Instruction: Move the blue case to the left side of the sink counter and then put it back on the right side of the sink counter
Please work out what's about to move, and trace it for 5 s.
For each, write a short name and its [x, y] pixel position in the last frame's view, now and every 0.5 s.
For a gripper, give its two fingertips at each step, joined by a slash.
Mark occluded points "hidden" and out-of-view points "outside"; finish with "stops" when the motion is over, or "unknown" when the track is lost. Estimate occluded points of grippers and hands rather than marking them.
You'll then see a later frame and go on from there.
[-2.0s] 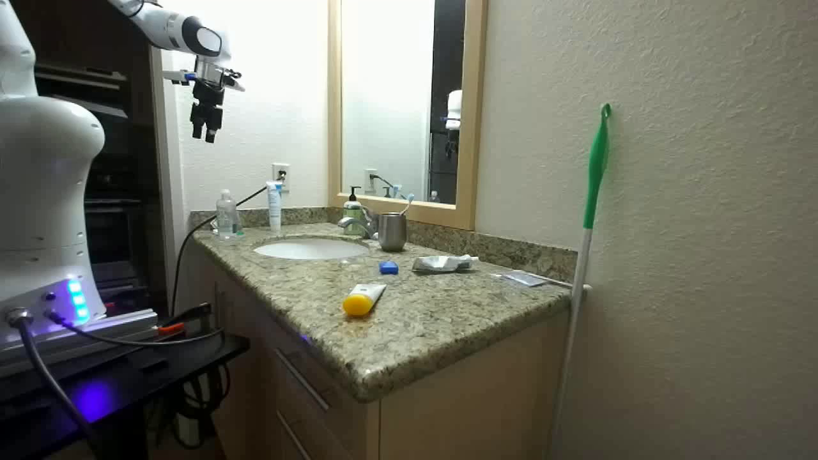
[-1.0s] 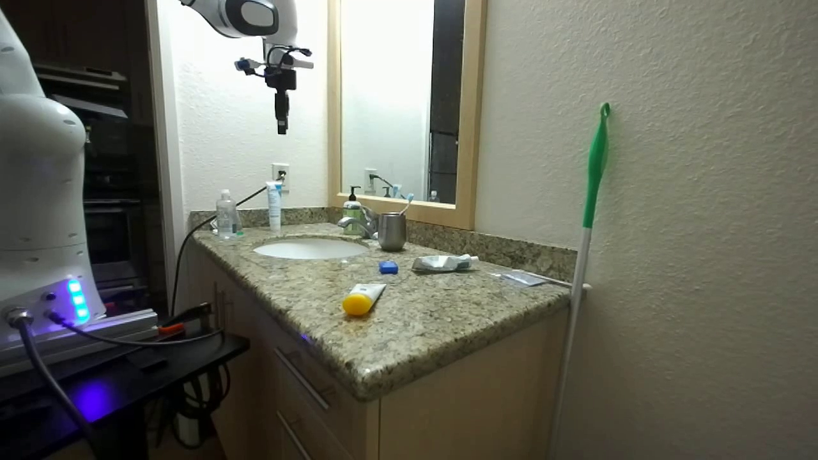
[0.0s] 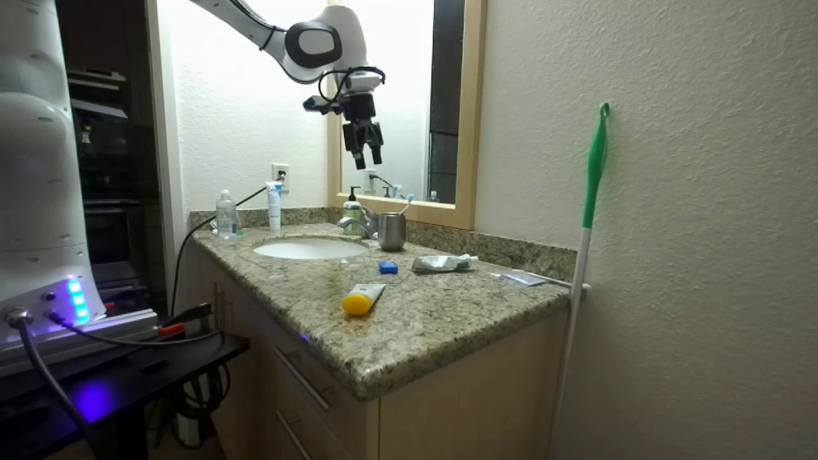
gripper: [363, 169]/[377, 165] [371, 179]/[388, 176] [363, 215]/[388, 215] [365, 220]/[391, 218] [368, 250]/[395, 246] [368, 254]/[395, 250] [376, 267]/[403, 262] [382, 269]/[410, 264] [373, 267]/[403, 265] stops

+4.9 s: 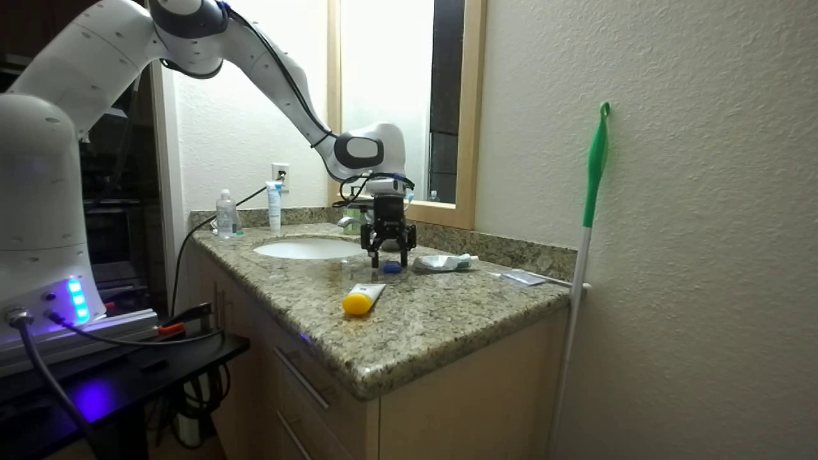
blue case: [391, 267] [394, 267] [391, 243] [351, 207] [298, 189] [269, 179] [251, 178] [262, 183] [276, 188] [285, 192] [294, 198]
gripper: [377, 269]/[403, 267] [386, 268]/[400, 267] [380, 249]/[391, 247] [343, 206]/[352, 205] [288, 189]/[293, 189] [255, 178]/[256, 178] [242, 181]/[242, 180] [255, 184]/[255, 182] [263, 188]/[263, 187] [276, 195]/[277, 193] [295, 199]/[298, 196]

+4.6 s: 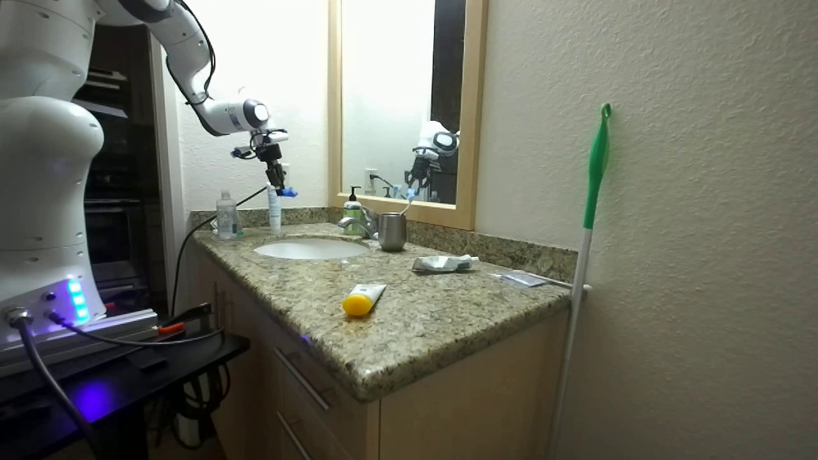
blue case: [286, 193] [296, 199] [305, 204] [310, 217] [313, 220] [313, 221] [312, 222] [310, 226] stops
gripper: [281, 195]/[282, 193] [295, 199]/[298, 196] [299, 206]/[302, 203] [302, 220]/[306, 217] [307, 222]/[312, 219] [306, 224]/[311, 221] [304, 224]/[308, 221] [305, 222]/[313, 217] [304, 214]/[314, 209] [304, 218]/[313, 213] [302, 233]/[313, 229]

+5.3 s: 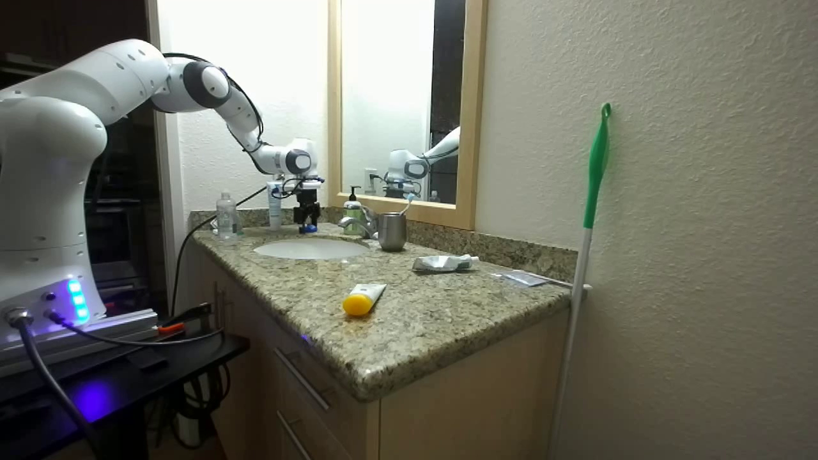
blue case: [308, 229] [310, 228] [314, 221] [323, 191] [328, 167] [325, 159] [351, 173] [370, 198] [374, 227] [375, 250] [367, 258]
gripper: [303, 233]/[313, 229] [306, 232]/[312, 230] [312, 225]/[318, 223] [325, 188]/[331, 185] [325, 172]/[333, 170] [320, 162]/[330, 160] [345, 172]/[358, 170] [374, 227]/[390, 226] [384, 255]/[399, 253] [367, 255]/[383, 255] [360, 264]/[377, 265]

